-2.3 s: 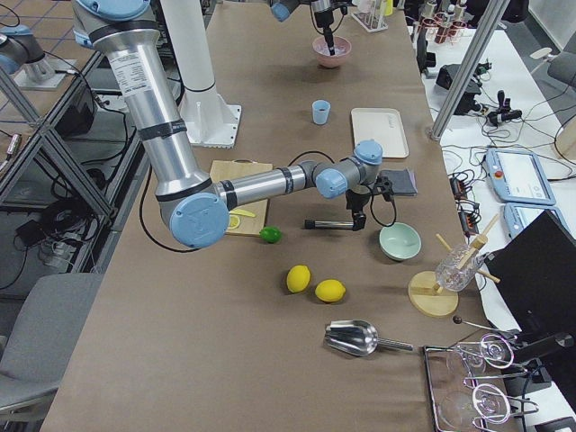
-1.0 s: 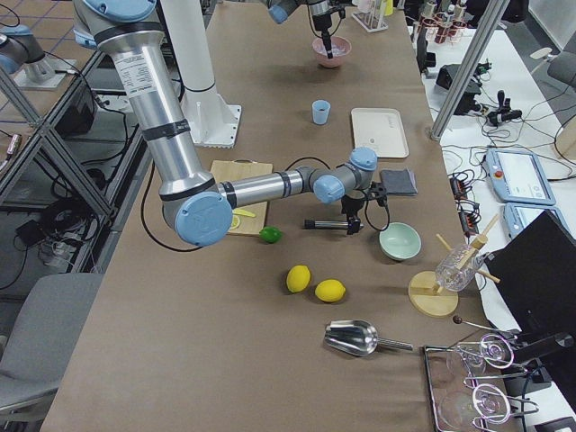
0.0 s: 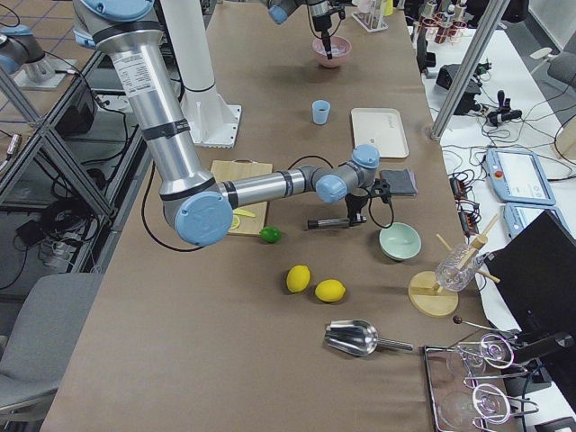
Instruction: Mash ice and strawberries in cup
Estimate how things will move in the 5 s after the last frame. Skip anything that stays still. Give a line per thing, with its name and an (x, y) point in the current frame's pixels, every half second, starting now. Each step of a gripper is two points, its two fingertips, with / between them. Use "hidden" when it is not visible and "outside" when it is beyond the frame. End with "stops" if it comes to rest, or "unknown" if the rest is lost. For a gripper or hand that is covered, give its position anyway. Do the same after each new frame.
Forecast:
steel muddler with black tip: (337, 222) (342, 186) (347, 149) (353, 112) (340, 94) (327, 78) (334, 79) (337, 80) (333, 80) stops
robot's left gripper: (328, 57)/(329, 63) (329, 56)/(330, 62) (331, 53)/(333, 59) (333, 47)/(336, 54) (331, 31)/(337, 39) (326, 23)/(334, 32) stops
robot's right gripper: (351, 219)/(352, 225) (363, 193)/(366, 199) (374, 138)/(377, 145) (368, 102)/(372, 108) (348, 75)/(352, 80) (338, 62)/(343, 67) (346, 69)/(350, 74) (346, 67)/(349, 71) (345, 66)/(349, 70) (334, 66)/(338, 70) (332, 65)/(336, 69)

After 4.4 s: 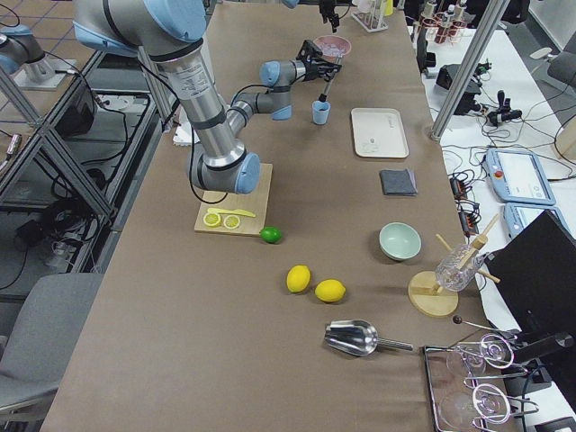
robot's right gripper: (335, 66)/(339, 70) (332, 65)/(336, 69) (332, 66)/(336, 70) (334, 64)/(337, 68) (336, 67)/(339, 71) (335, 74)/(339, 77) (334, 79)/(338, 82) (333, 79)/(337, 83) (335, 65)/(338, 69) (341, 56)/(345, 60) (341, 63)/(345, 66)

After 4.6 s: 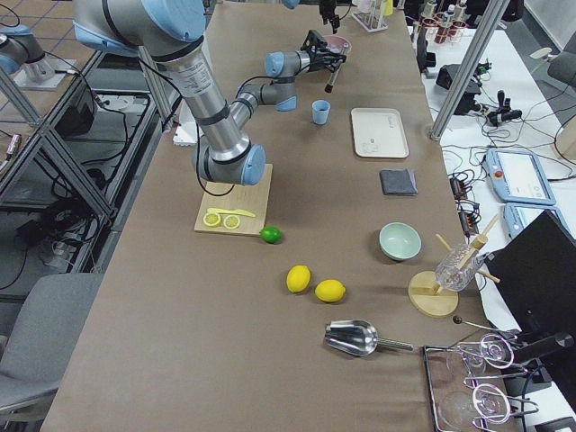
steel muddler with black tip: (337, 70) (335, 77) (333, 84) (331, 92) (336, 79) (341, 67) (352, 96) (363, 125) (368, 159) (356, 199) (341, 212)
robot's left gripper: (324, 28)/(333, 36) (325, 29)/(333, 37) (325, 29)/(334, 37) (325, 29)/(334, 37) (325, 29)/(334, 38) (326, 29)/(334, 38) (328, 28)/(336, 35) (333, 34)/(339, 41) (336, 44)/(339, 52) stops
robot's right gripper: (342, 56)/(346, 60) (341, 64)/(344, 67) (337, 73)/(341, 76) (336, 81)/(340, 85) (337, 79)/(340, 83) (347, 52)/(350, 56) (364, 47)/(367, 52) (386, 102)/(388, 108) (385, 153)/(386, 159) (369, 205)/(371, 211) (349, 223)/(350, 229)

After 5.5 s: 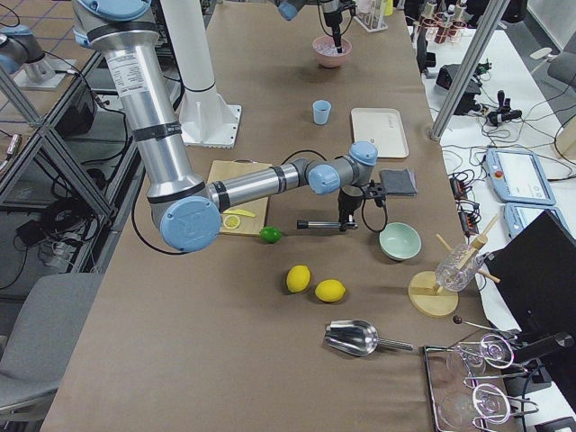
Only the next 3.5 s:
robot's left gripper: (338, 47)/(339, 56) (338, 47)/(339, 56) (338, 47)/(339, 56) (342, 36)/(341, 45) (350, 13)/(349, 23) outside/(352, 5) outside outside
robot's right gripper: (341, 225)/(343, 231) (342, 225)/(343, 231) (342, 219)/(345, 235) (351, 219)/(355, 240) (329, 250)/(334, 277) (313, 268)/(316, 299) stops

